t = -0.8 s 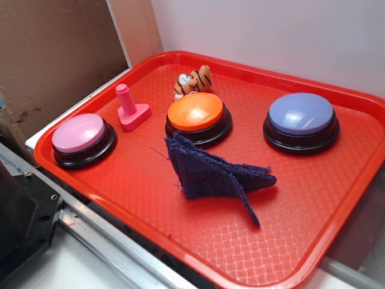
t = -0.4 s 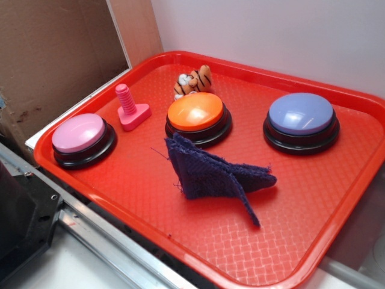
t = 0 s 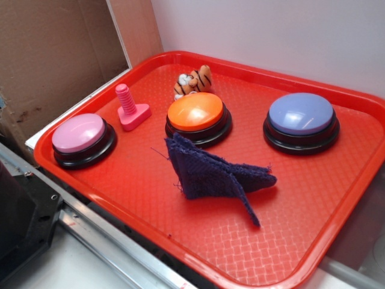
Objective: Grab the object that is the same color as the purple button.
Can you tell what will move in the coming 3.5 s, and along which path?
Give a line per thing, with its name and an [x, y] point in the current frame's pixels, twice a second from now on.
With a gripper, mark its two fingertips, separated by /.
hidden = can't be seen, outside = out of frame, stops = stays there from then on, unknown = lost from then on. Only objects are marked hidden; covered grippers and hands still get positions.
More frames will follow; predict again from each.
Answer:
dark purple cloth: [212, 175] [212, 175] [212, 175] [212, 175] [212, 175] [210, 174] [196, 122] [142, 26]
robot's right gripper: outside outside [223, 35]/[223, 60] [210, 114]/[198, 142] [207, 147]/[192, 175] [193, 171]/[179, 192] [177, 146]/[172, 157] [111, 41]/[114, 48]

